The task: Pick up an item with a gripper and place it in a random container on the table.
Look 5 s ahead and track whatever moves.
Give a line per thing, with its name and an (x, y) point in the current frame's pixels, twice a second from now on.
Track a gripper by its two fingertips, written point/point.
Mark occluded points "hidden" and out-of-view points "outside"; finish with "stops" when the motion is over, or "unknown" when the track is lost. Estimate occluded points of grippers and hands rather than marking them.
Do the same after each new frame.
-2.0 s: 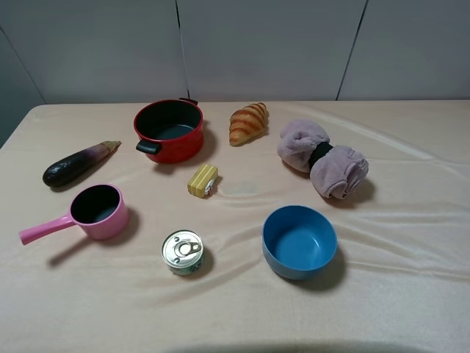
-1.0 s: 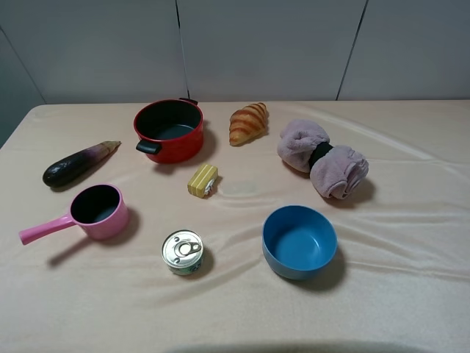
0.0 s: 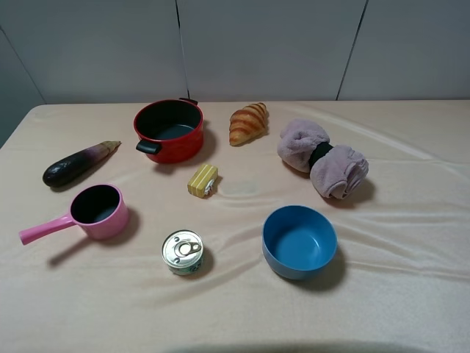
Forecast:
black robot gripper: outside outside outside outside outside outside (359, 92)/(427, 75) (304, 89)/(365, 70) (251, 91)/(305, 70) (225, 107)/(278, 91) (206, 126)/(258, 117)

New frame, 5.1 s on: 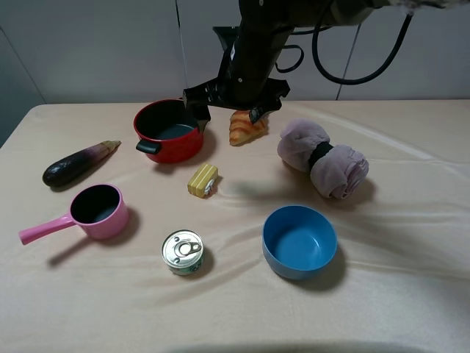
yellow toy cake slice: (203, 181) (203, 181) (203, 181) (203, 181) (203, 181) (204, 181) (206, 180) (208, 180) (212, 176) (214, 167) (217, 159)
black robot gripper: (201, 131)/(253, 123) (195, 148)/(247, 140) (189, 161)/(240, 153) (184, 168)/(234, 159) (183, 178)/(232, 167) (185, 183)/(229, 172) (190, 186)/(226, 176) (196, 187)/(222, 180) (202, 180)/(221, 174) (204, 170)/(223, 164) (206, 162)/(226, 155)

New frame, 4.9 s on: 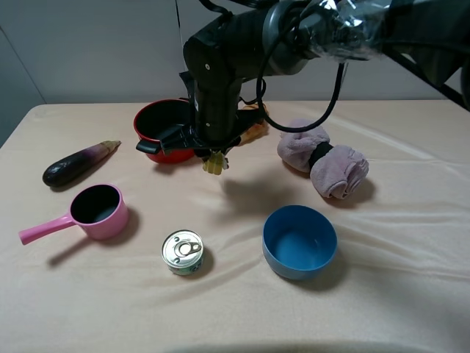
yellow toy cake slice: (216, 160) (234, 168) (267, 188) (298, 226) (303, 251) (302, 241) (301, 242) (296, 247) (292, 246) stops
black robot gripper: (206, 162)/(225, 155) (222, 171)/(242, 162) (254, 193)/(275, 182) (284, 232)/(307, 223) (290, 255)/(314, 246) (289, 247)/(312, 237) (287, 250)/(316, 233) (280, 260)/(323, 228) (280, 257)/(324, 225) (283, 247)/(327, 217) (338, 250)/(378, 220)

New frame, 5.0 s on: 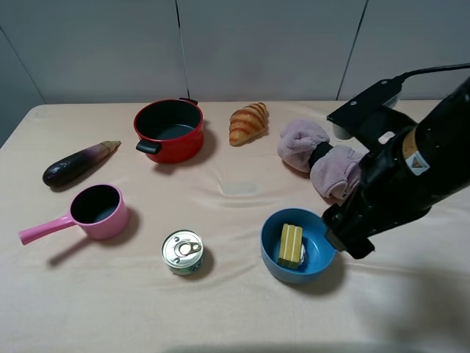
black robot gripper: (343, 250)/(383, 221) (420, 249)/(457, 220) outside outside outside outside outside outside outside outside outside

